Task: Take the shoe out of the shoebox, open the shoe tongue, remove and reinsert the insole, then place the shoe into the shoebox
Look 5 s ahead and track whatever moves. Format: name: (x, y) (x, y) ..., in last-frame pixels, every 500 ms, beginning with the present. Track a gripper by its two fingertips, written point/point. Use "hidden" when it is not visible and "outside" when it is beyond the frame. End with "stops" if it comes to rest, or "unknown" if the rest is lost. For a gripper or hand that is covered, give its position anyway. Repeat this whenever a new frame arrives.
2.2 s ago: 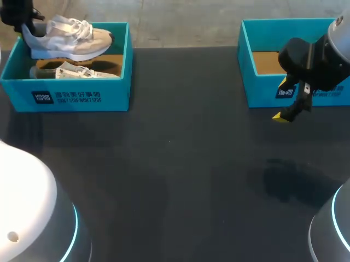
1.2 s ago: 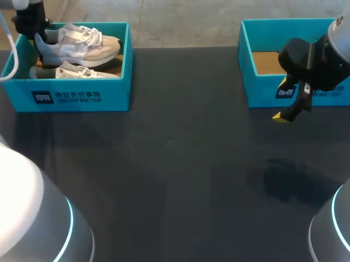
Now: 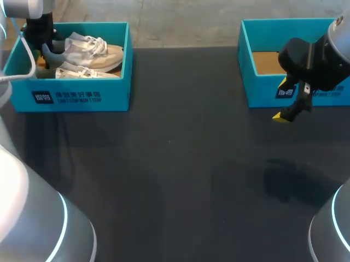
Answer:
robot's left gripper: (47, 56)/(43, 55) (54, 52)/(34, 49) (52, 40)/(29, 38) (50, 41)/(26, 40) (44, 51)/(19, 50) (43, 53)/(18, 51) (42, 61)/(17, 60) (39, 72)/(25, 71) (39, 77)/(27, 76) (39, 80)/(27, 80) (43, 85)/(28, 83)

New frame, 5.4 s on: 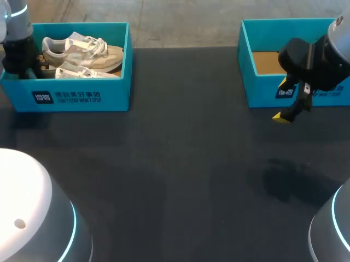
white sneaker with black logo: (74, 81) (73, 80) (71, 70) (67, 57) (61, 46) (57, 36) (64, 36) (87, 48) (113, 63) (142, 79) (164, 93)
robot's left gripper: (40, 88)/(31, 87) (37, 86)/(32, 85) (33, 73)/(27, 72) (25, 58)/(19, 57) (19, 45)/(13, 45) (11, 36)/(4, 35) (18, 37)/(12, 36) (38, 52)/(31, 51) (62, 68)/(54, 68) (92, 82)/(84, 82) (112, 97)/(105, 96)

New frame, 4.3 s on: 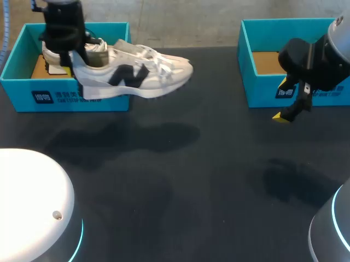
white sneaker with black logo: (130, 72) (159, 90) (171, 98) (177, 111) (178, 127) (180, 144) (180, 148) stops
robot's left gripper: (79, 76)/(72, 76) (106, 92)/(99, 92) (119, 102)/(112, 101) (125, 111)/(119, 110) (128, 131)/(121, 130) (132, 145)/(126, 145) (134, 150)/(128, 150) (143, 150)/(125, 148) (145, 135)/(116, 142) (128, 127)/(103, 143) (116, 124)/(99, 147)

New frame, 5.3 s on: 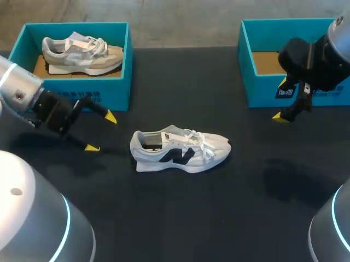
robot's left gripper: (115, 124)/(100, 148) (114, 122)/(100, 147) (110, 120)/(101, 148) (107, 131)/(103, 155) (113, 139)/(112, 162) (124, 141)/(124, 163) (135, 141)/(134, 163) (145, 140)/(144, 162) (148, 143)/(147, 161) stops

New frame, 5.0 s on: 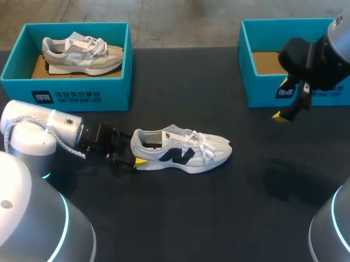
robot's right gripper: (277, 118)/(283, 92) (253, 98)/(272, 78) (229, 91)/(252, 74) (228, 90)/(252, 74) (214, 91)/(246, 84) (200, 96)/(234, 95) (185, 109)/(218, 107) (175, 124)/(205, 120) (166, 132)/(195, 126) (159, 138)/(187, 131) (159, 143)/(185, 135)

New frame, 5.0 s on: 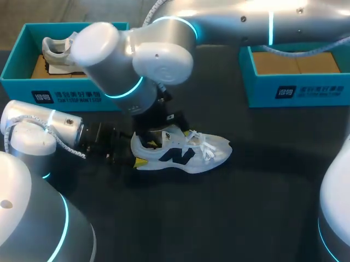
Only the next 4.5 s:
robot's right gripper: (159, 143)/(185, 135) (165, 148)/(190, 140) (175, 145)/(200, 138) (177, 139)/(203, 133) (187, 133)/(198, 131) (198, 131)/(204, 130) (211, 133)/(212, 133) (219, 140)/(221, 140) (217, 145)/(230, 144) (216, 140)/(235, 139)

